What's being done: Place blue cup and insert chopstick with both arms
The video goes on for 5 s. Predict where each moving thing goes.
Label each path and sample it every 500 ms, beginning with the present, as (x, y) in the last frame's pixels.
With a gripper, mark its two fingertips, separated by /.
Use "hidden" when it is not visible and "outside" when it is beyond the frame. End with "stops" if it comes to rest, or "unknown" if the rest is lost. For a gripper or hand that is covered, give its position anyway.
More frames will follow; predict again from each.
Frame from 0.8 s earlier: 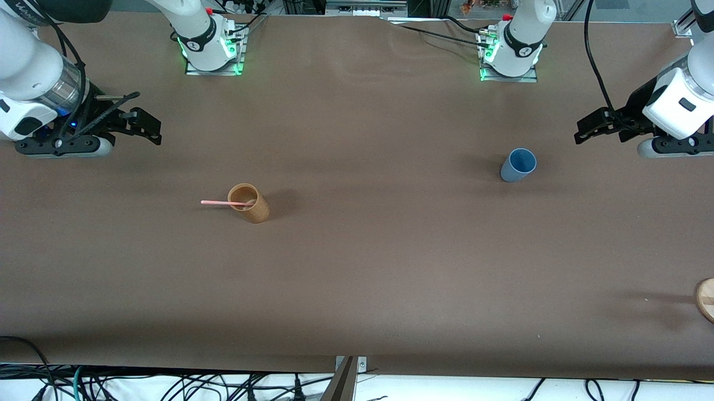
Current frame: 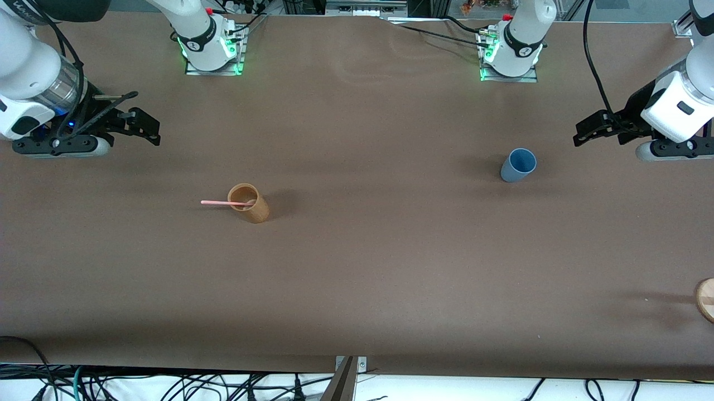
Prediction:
blue cup: (518, 165) (518, 165) (518, 165) (518, 165) (518, 165) (518, 165) (518, 166) (517, 169) (517, 173) (467, 182) (413, 190)
pink chopstick: (228, 203) (228, 203) (228, 203) (228, 203) (228, 203) (228, 203) (227, 202) (222, 199) (217, 195) (208, 181) (201, 167)
brown wooden cup: (249, 203) (249, 203) (249, 203) (249, 203) (249, 203) (249, 203) (248, 202) (243, 199) (238, 196) stops
robot's left gripper: (575, 142)/(617, 140) (573, 141)/(614, 140) (552, 150)/(591, 149) (519, 168)/(553, 167) (505, 170)/(536, 170) (499, 165)/(529, 165) (496, 163)/(524, 163) (500, 165)/(513, 165) (507, 170)/(508, 170) (447, 184)/(449, 184) (390, 189)/(392, 189)
robot's right gripper: (114, 143)/(157, 142) (114, 145)/(156, 145) (134, 155)/(174, 154) (177, 194)/(213, 192) (189, 206)/(221, 204) (201, 206)/(219, 206) (211, 205)/(220, 205) (214, 206)/(219, 206) (211, 210)/(216, 209) (201, 191)/(206, 190) (187, 172)/(193, 171)

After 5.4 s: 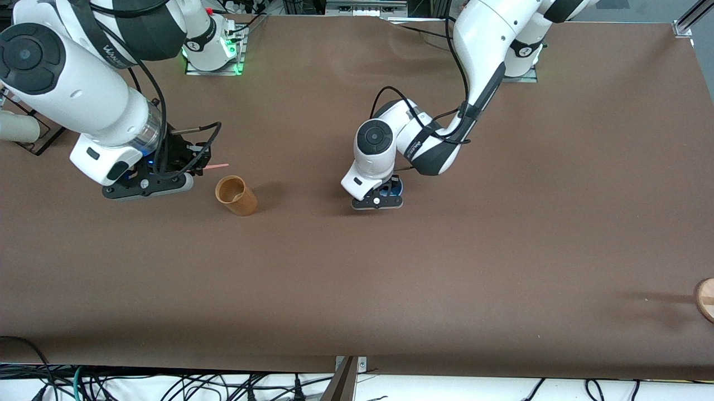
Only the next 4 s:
pink chopstick: (205, 168) (214, 169) (229, 172) (286, 179) (347, 182) (374, 181) (374, 187) (376, 191) (378, 194)
robot's left gripper: (373, 190)/(375, 190) (371, 194)/(379, 193) (362, 191)/(393, 188) (436, 178)/(477, 176) (565, 161)/(612, 166) (614, 149)/(661, 150) (605, 147)/(652, 149) stops
robot's right gripper: (193, 173)/(200, 172) (206, 173)/(212, 172) (219, 177)/(225, 176) (280, 188)/(285, 187) (349, 186)/(354, 187) (369, 180)/(374, 181) (367, 186)/(379, 187) (332, 182)/(369, 186) (220, 189)/(261, 187)

